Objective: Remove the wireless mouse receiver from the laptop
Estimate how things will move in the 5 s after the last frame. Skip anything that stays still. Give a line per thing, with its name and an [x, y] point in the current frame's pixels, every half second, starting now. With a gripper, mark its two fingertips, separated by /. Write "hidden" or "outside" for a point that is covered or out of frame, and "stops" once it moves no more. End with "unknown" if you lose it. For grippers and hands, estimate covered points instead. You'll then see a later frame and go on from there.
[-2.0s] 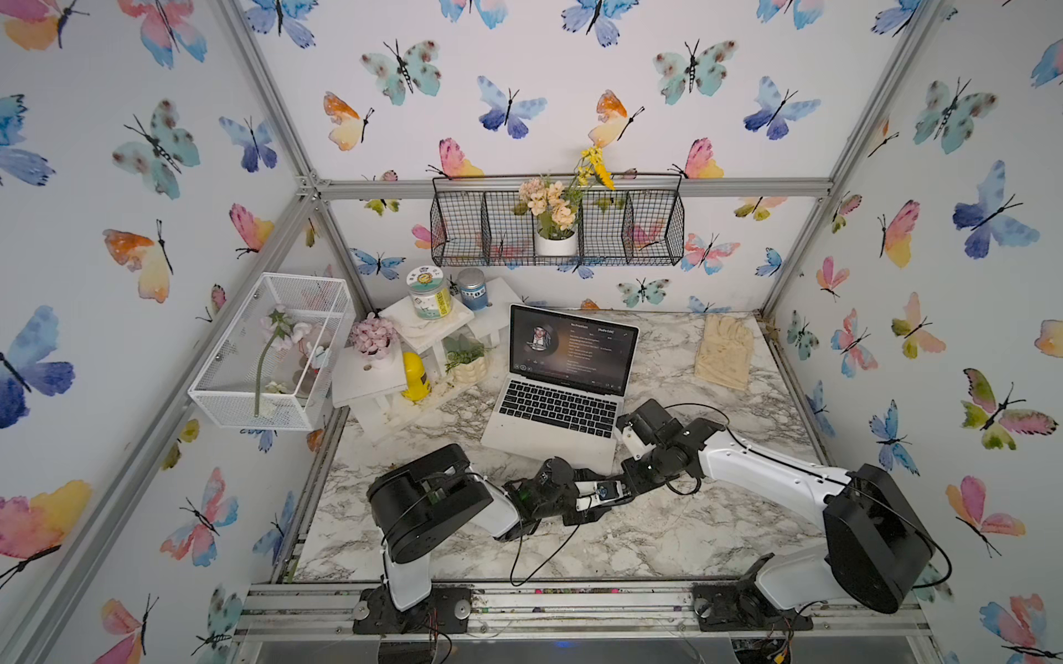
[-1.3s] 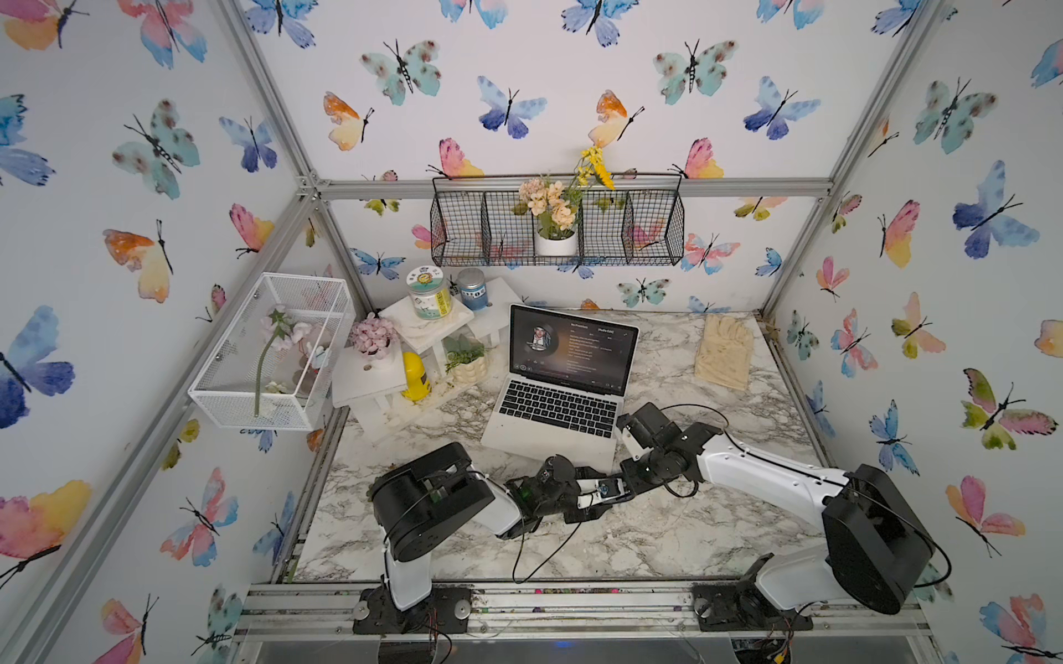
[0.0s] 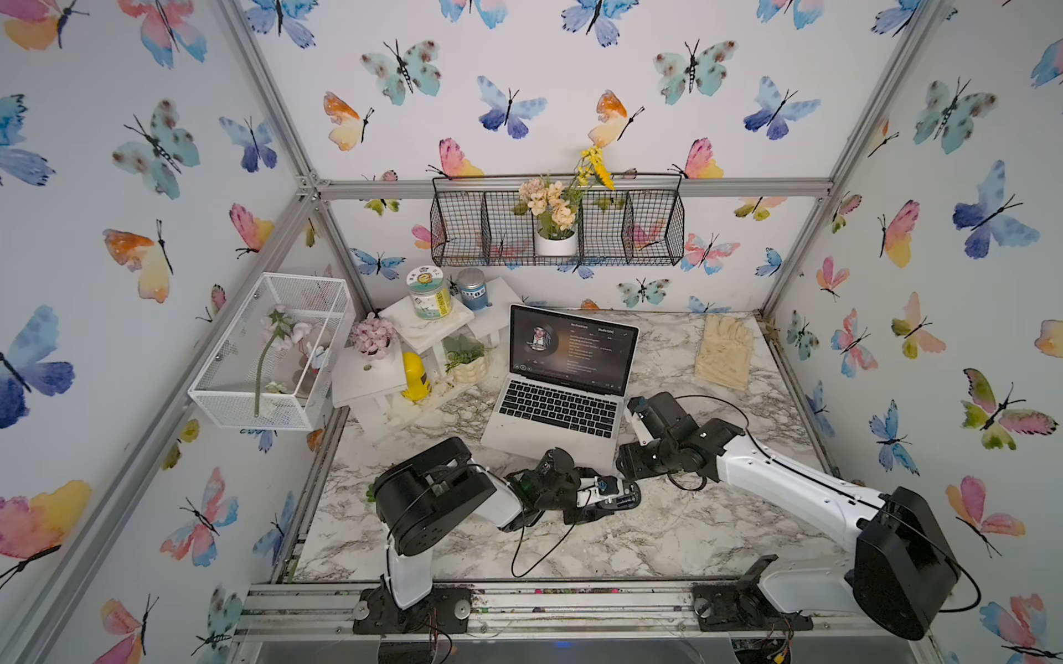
black wireless mouse: [618, 495] [615, 497] [614, 500] [613, 501] [613, 501] [613, 501] [613, 501] [600, 500] [586, 498] stops
black mouse battery cover: hidden hidden [674, 450] [675, 451] [677, 452] [676, 452] [678, 452] [643, 448] [608, 445] [604, 472] [598, 485]
left gripper: [610, 480]/[615, 510] [607, 483]/[612, 513] [605, 487]/[610, 516] [605, 488]/[610, 516] [605, 488]/[610, 516] [605, 488]/[610, 516] [605, 488]/[610, 516] [590, 486]/[597, 515] [576, 483]/[585, 515] stops
right gripper: [623, 473]/[628, 476] [645, 470]/[652, 472] [661, 460]/[668, 462] [664, 450]/[680, 461] [666, 448]/[689, 464] [663, 452]/[688, 465] [666, 450]/[688, 461] [636, 443]/[649, 452] [606, 437]/[610, 443] [605, 467]/[607, 473] [601, 478]/[603, 486]

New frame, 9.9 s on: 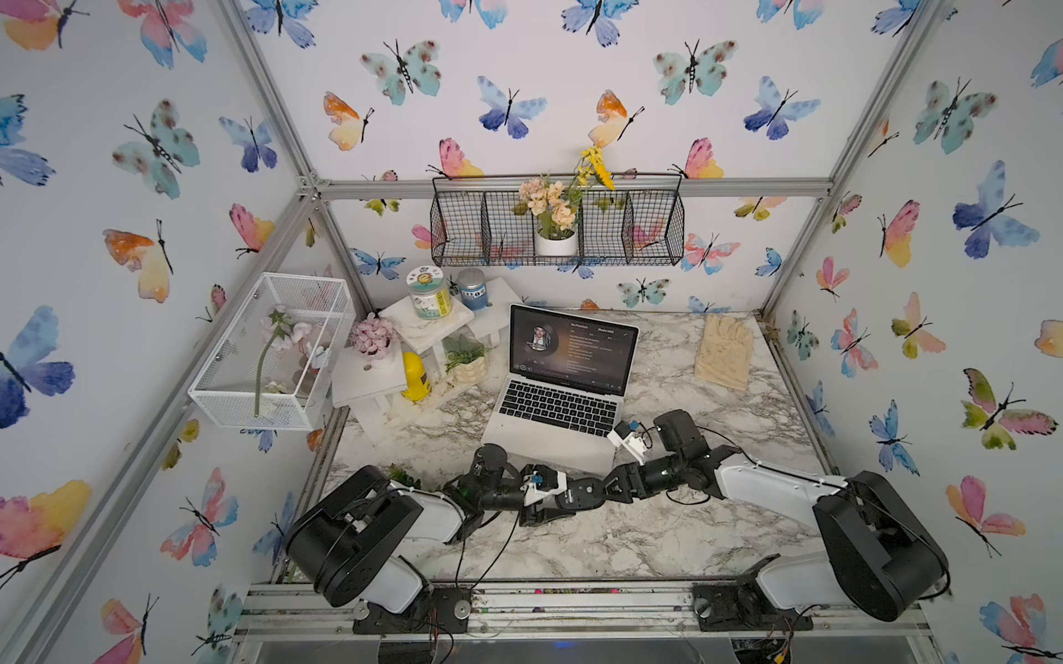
right gripper: [601, 486]/[606, 495] [595, 493]/[601, 505] [588, 489]/[595, 503] [583, 487]/[589, 497] [588, 492]/[595, 502] [590, 493]/[597, 503] [591, 494]/[598, 505] [590, 492]/[597, 504] [585, 488]/[591, 501] stops

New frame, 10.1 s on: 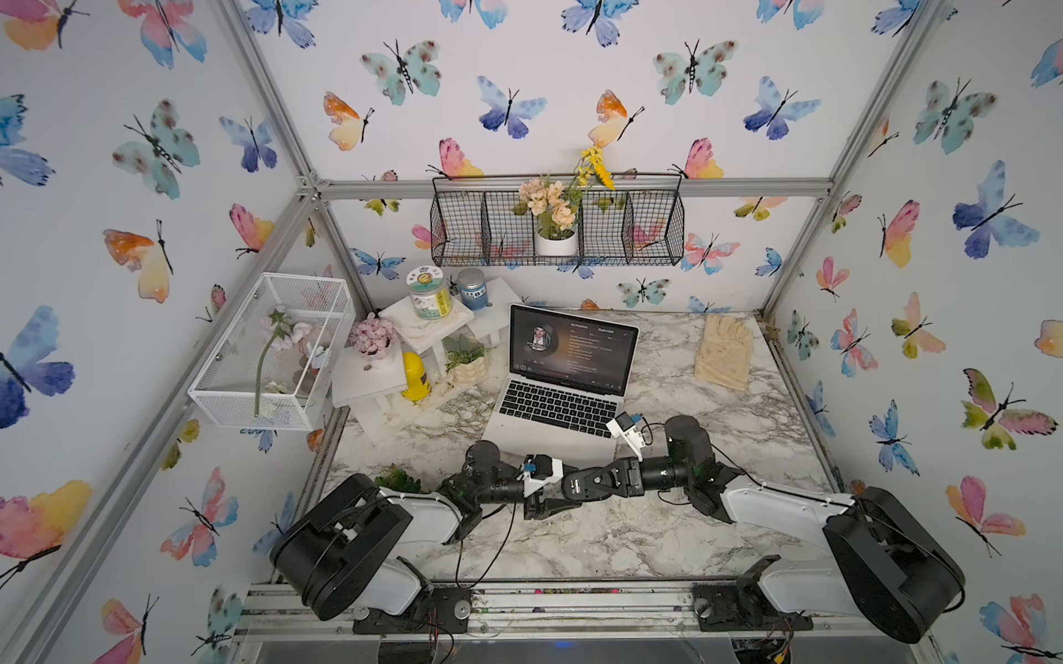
left gripper: [576, 470]/[583, 501] [580, 470]/[586, 501] [587, 473]/[591, 505] [595, 476]/[596, 509] [596, 471]/[598, 516] [592, 474]/[594, 515] [588, 476]/[590, 513] [588, 469]/[593, 513] [594, 475]/[596, 509] stops

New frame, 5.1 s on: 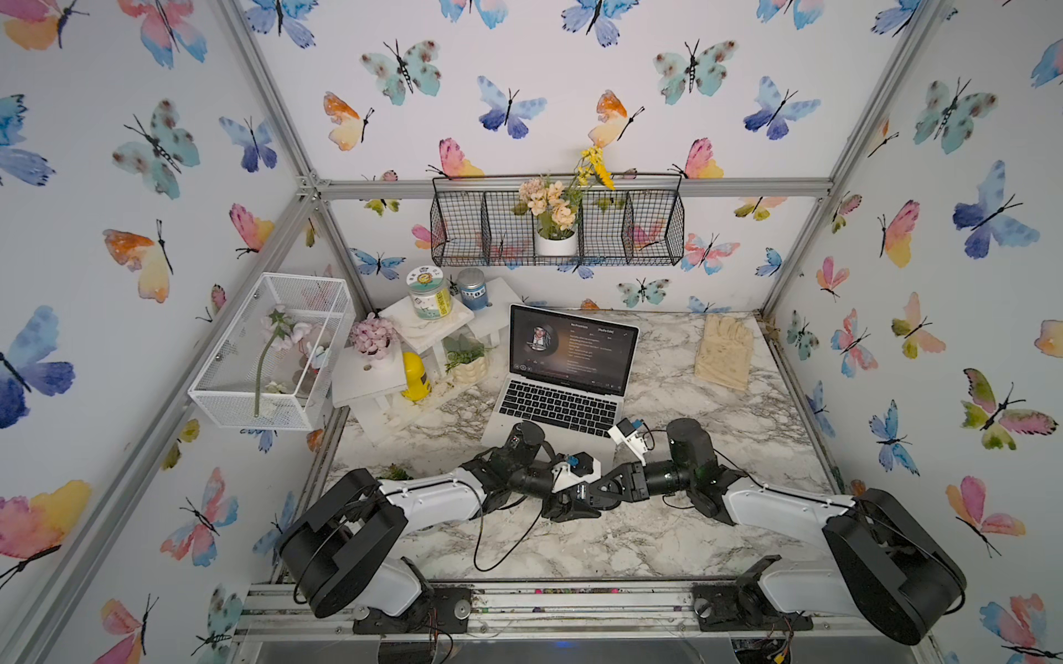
black wireless mouse: [595, 493] [595, 494] [597, 471] [600, 465] [599, 472] [596, 477] stops
black mouse battery cover: [605, 493] [605, 494] [608, 473] [611, 467] [611, 473] [608, 478] stops
left gripper: [603, 480]/[600, 515] [605, 474]/[602, 520] [590, 445]/[595, 491] [556, 424]/[543, 463] [559, 451]/[569, 504] [570, 449]/[576, 501] [575, 457]/[579, 499] stops
right gripper: [600, 481]/[606, 496] [600, 483]/[606, 498] [601, 463]/[607, 477] [603, 460]/[610, 472] [598, 465]/[609, 477] [591, 472]/[604, 482] [587, 474]/[600, 484] [584, 475]/[597, 485] [584, 473]/[598, 485] [586, 479]/[595, 492] [586, 483]/[595, 494]

